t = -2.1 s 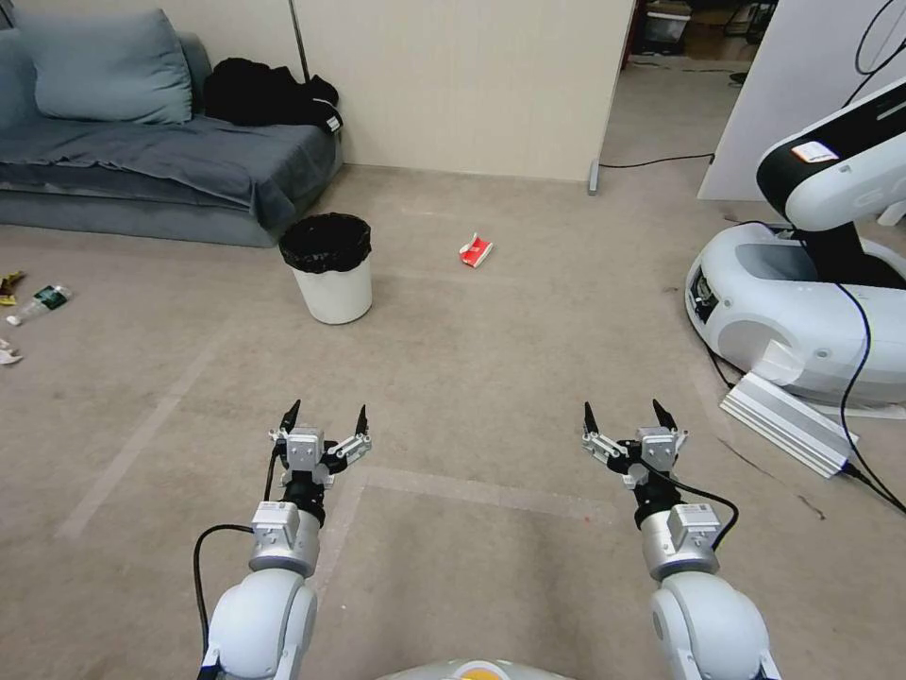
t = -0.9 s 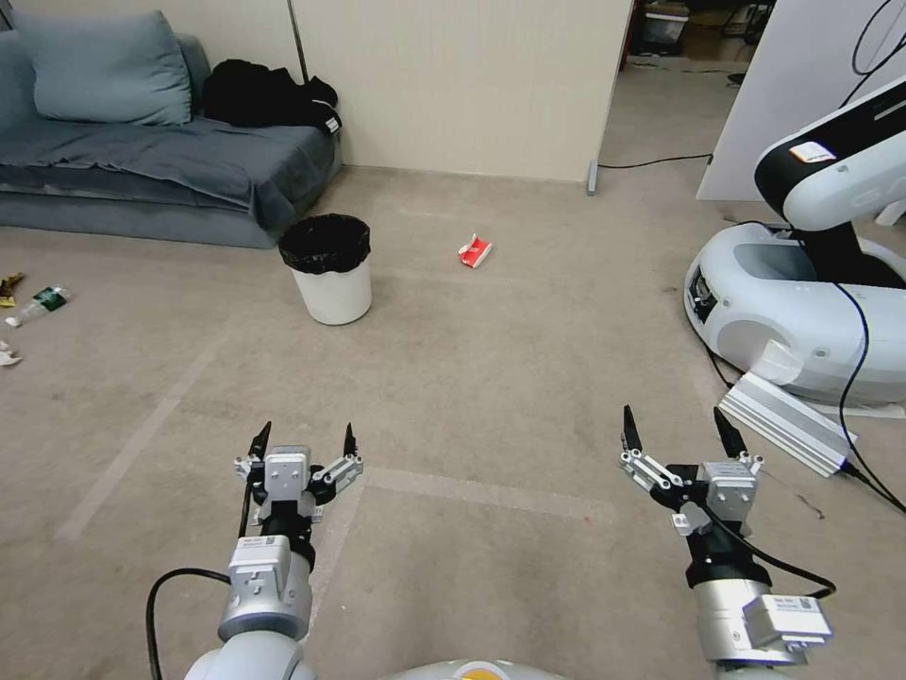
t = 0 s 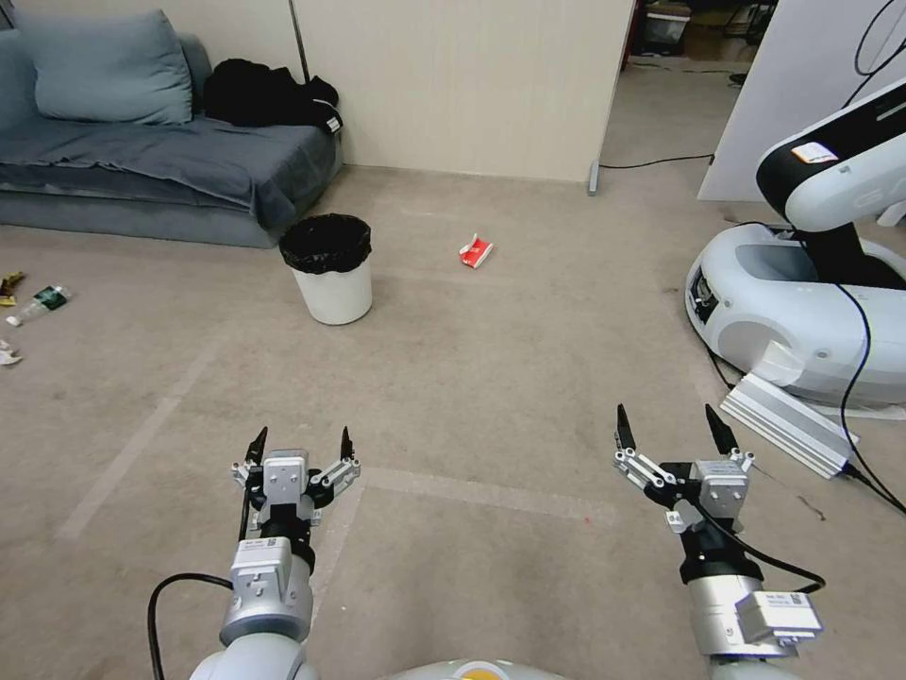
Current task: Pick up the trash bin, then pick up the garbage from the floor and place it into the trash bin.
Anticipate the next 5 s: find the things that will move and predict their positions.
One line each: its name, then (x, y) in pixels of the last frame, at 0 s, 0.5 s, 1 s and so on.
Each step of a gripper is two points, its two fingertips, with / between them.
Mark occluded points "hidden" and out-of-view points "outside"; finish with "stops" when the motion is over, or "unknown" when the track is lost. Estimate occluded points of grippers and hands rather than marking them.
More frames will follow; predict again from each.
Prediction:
white trash bin with black liner: (327, 268) (320, 292) (309, 324) (291, 369) (276, 399) stops
red and white tissue pack: (476, 251) (478, 269) (481, 294) (485, 329) (486, 350) stops
clear plastic bottle with green label: (41, 305) (18, 327) (4, 340) hidden hidden hidden hidden hidden hidden hidden hidden
robot's left gripper: (265, 431)/(344, 428) (266, 432)/(345, 429) (267, 430)/(346, 429) (264, 429)/(343, 427) (263, 429)/(343, 427) (263, 427)/(342, 426) (242, 395)/(322, 387) (210, 370)/(285, 353) (176, 371)/(248, 351) (174, 364)/(236, 344) (172, 389)/(231, 368)
robot's right gripper: (706, 409)/(621, 409) (707, 409)/(622, 409) (705, 409)/(621, 410) (704, 410)/(619, 411) (703, 408)/(618, 410) (702, 407)/(617, 409) (702, 406)/(617, 409) (701, 406)/(615, 411) (701, 408)/(616, 414) (695, 413)/(612, 419) (692, 417)/(610, 424)

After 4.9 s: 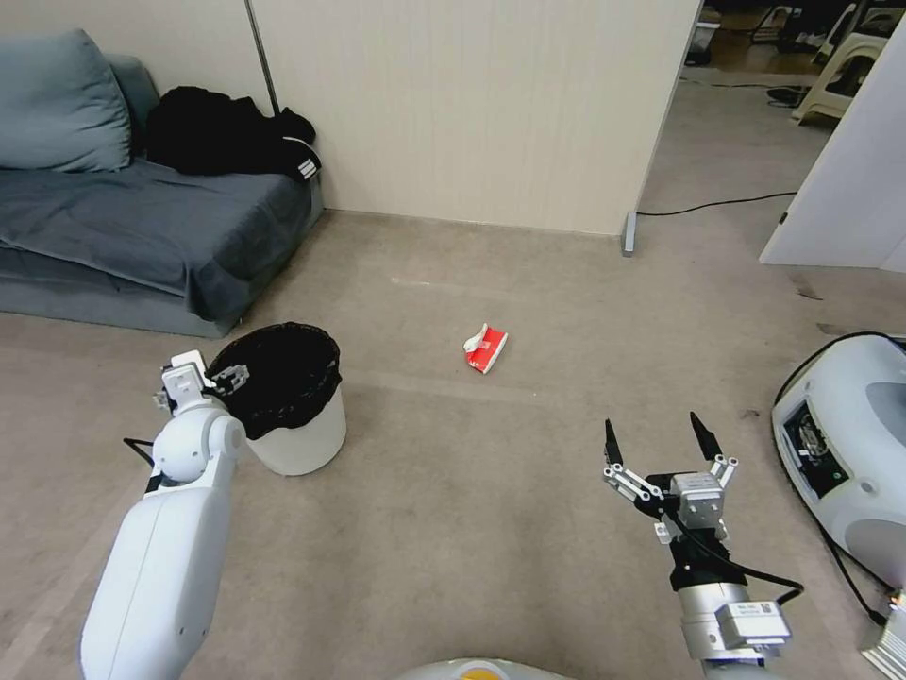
white trash bin with black liner: (276, 399) (276, 399) (276, 399) (285, 401) (289, 399) (293, 384) (308, 400) (328, 437) (338, 454) (332, 447) (336, 442)
red and white tissue pack: (486, 350) (486, 350) (486, 350) (486, 350) (486, 350) (486, 350) (486, 350) (486, 350) (486, 351) (486, 367) (488, 418)
robot's left gripper: (170, 384)/(230, 362) (188, 407)/(242, 385) (211, 412)/(235, 401) (221, 414)/(226, 411) (227, 412)/(230, 410) (219, 376)/(222, 375) (225, 391)/(227, 390) (247, 426)/(250, 426) (254, 441)/(256, 440) (252, 433)/(254, 433) (253, 427)/(256, 427)
robot's right gripper: (690, 417)/(609, 424) (690, 418)/(608, 426) (688, 420)/(607, 428) (688, 418)/(607, 428) (688, 414)/(606, 424) (687, 402)/(605, 411) (683, 389)/(602, 395) (696, 391)/(611, 395) (689, 395)/(605, 398) (684, 401)/(601, 405) (684, 403)/(602, 407)

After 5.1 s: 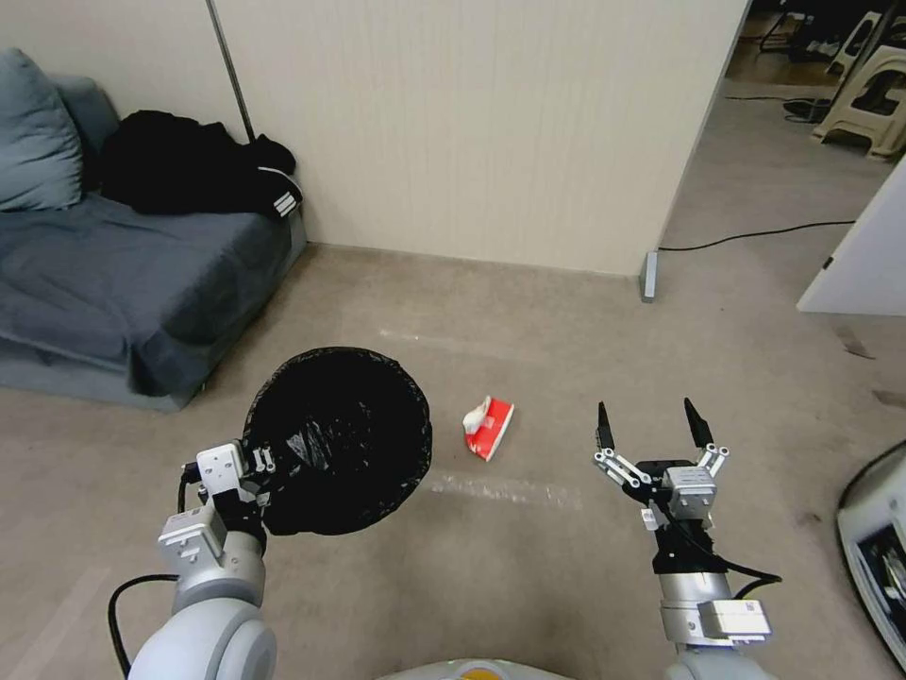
white trash bin with black liner: (337, 441) (335, 435) (340, 427) (336, 428) (328, 435) (324, 442) (321, 465) (328, 485) (345, 501) (343, 500) (337, 496)
red and white tissue pack: (488, 428) (491, 469) (491, 469) (491, 469) (491, 469) (491, 469) (491, 469) (491, 469) (491, 469) (486, 464) (480, 455)
robot's left gripper: (253, 428)/(255, 427) (251, 424)/(253, 423) (255, 422)/(258, 421) (256, 415)/(258, 414) (242, 420)/(245, 420) (240, 430)/(243, 429) (232, 455)/(234, 454) (239, 471)/(242, 470) (260, 484)/(263, 483) (261, 486)/(264, 486) (250, 481)/(253, 480)
robot's right gripper: (685, 403)/(602, 407) (679, 396)/(596, 403) (677, 371)/(594, 379) (630, 336)/(557, 343) (540, 399)/(484, 402) (512, 438)/(463, 443) (508, 461)/(463, 467) (499, 467)/(456, 474) (501, 464)/(459, 468) (491, 443)/(464, 446) (477, 449)/(474, 449)

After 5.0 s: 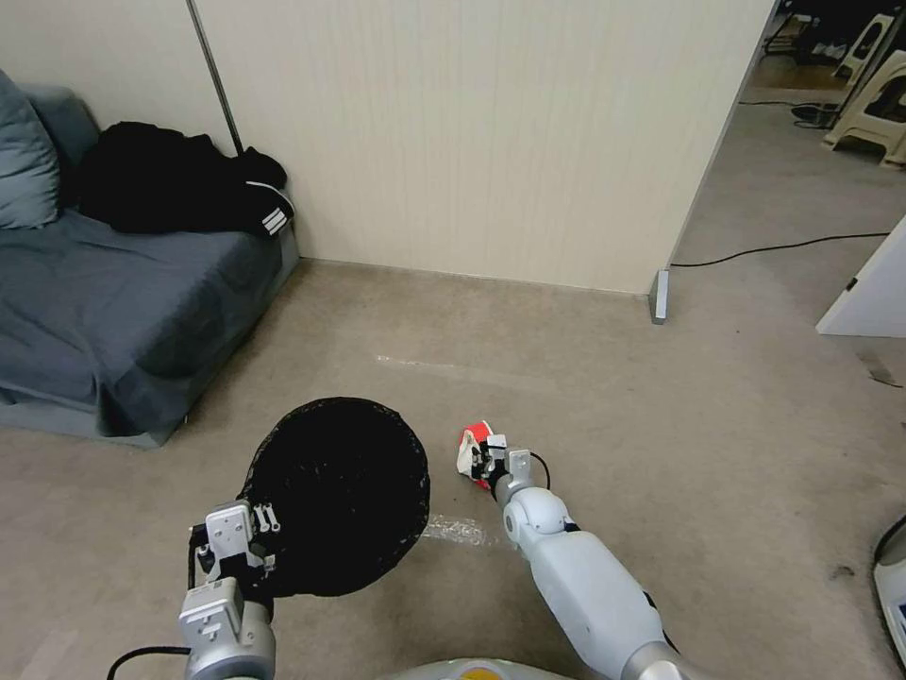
white trash bin with black liner: (337, 496) (337, 496) (357, 501) (357, 495) (359, 490) (363, 491) (368, 492) (370, 489) (367, 467) stops
red and white tissue pack: (480, 455) (484, 443) (437, 323) (400, 391) (369, 450) (364, 470) (360, 490) (356, 501) (352, 477) stops
robot's left gripper: (250, 481)/(253, 480) (251, 480)/(254, 479) (276, 480)/(278, 479) (280, 477)/(282, 477) (275, 470)/(278, 469) (279, 468)/(282, 468) (291, 468)/(294, 468) (287, 465)/(289, 465) (287, 438)/(290, 438) stops
robot's right gripper: (477, 449)/(474, 449) (481, 439)/(481, 439) (428, 325)/(428, 325) (336, 422)/(336, 422) (368, 464)/(368, 464) (364, 481)/(352, 497) (375, 477)/(337, 530) (407, 399)/(346, 460) (555, 398)/(476, 424) (615, 420)/(537, 431) (642, 398)/(563, 407)

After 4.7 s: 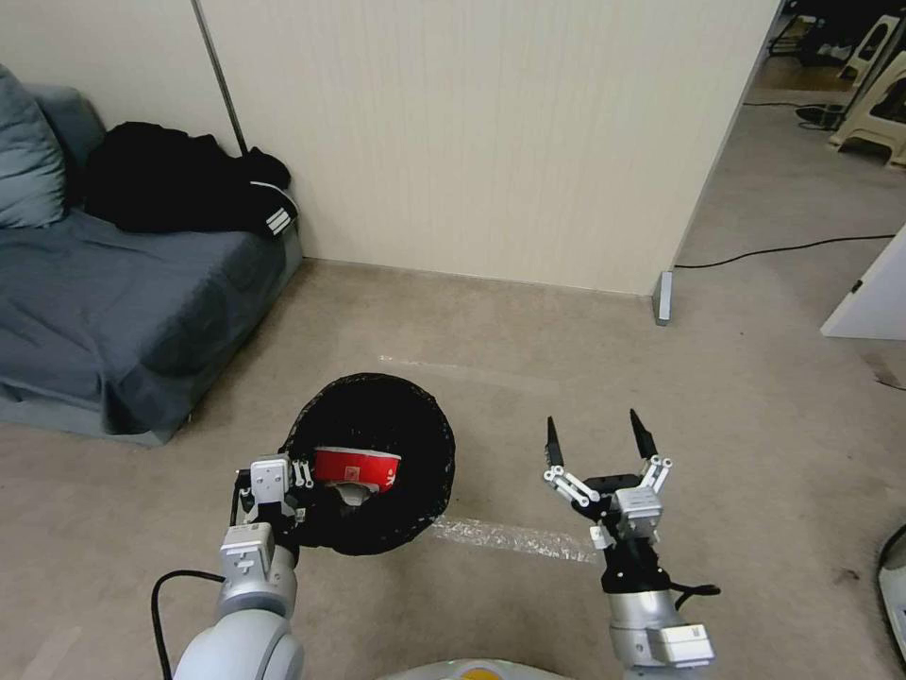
white trash bin with black liner: (368, 463) (365, 467) (362, 479) (364, 484) stops
red and white tissue pack: (355, 473) (354, 476) (351, 489) (355, 492) (356, 496) (352, 497) (348, 497) stops
clear plastic bottle with green label: hidden hidden (20, 399) (154, 335) (272, 292) (376, 270) (466, 266) (518, 266) (519, 273) (521, 294) (527, 344)
robot's left gripper: (292, 436)/(294, 436) (289, 439)/(291, 439) (285, 450)/(288, 450) (285, 455)/(288, 455) stops
robot's right gripper: (632, 412)/(553, 419) (643, 395)/(565, 405) (643, 386)/(565, 397) (630, 383)/(553, 395) (627, 381)/(549, 394) (623, 375)/(544, 388) (625, 374)/(546, 388) (626, 380)/(547, 394) (631, 380)/(553, 393) stops

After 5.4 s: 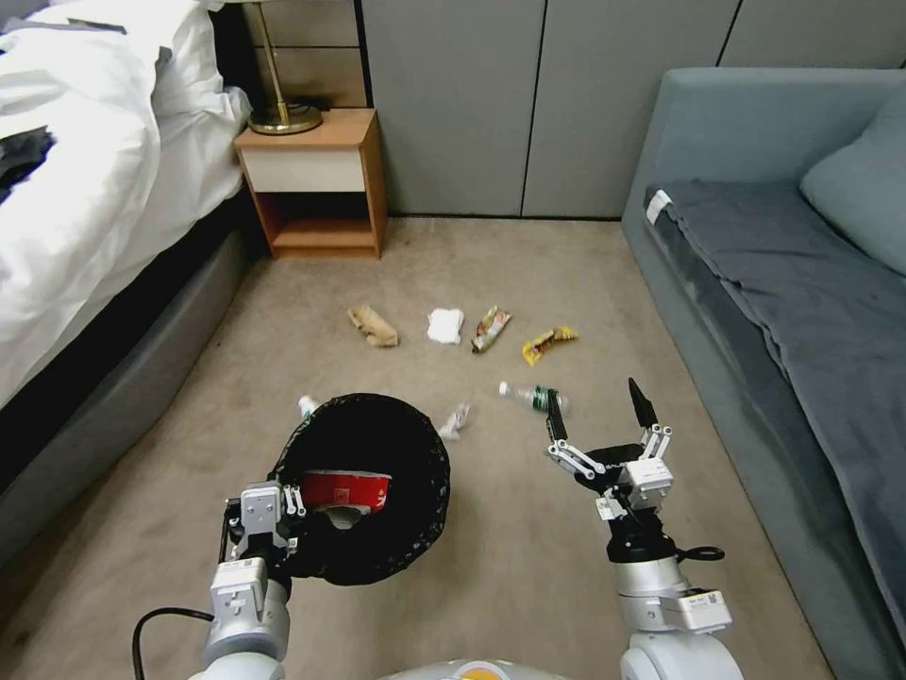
clear plastic bottle with green label: (537, 398) (553, 483) (556, 494) (556, 494) (556, 494) (556, 494) (556, 495) (553, 497) (547, 489) (526, 440) (514, 411)
robot's right gripper: (629, 383)/(552, 394) (624, 383)/(546, 396) (617, 380)/(540, 397) (596, 390)/(533, 423) (555, 452)/(528, 504) (571, 471)/(548, 517) (565, 472)/(541, 513) (564, 485)/(540, 522) (556, 492)/(544, 509) (548, 452)/(539, 462) (470, 407)/(458, 424)

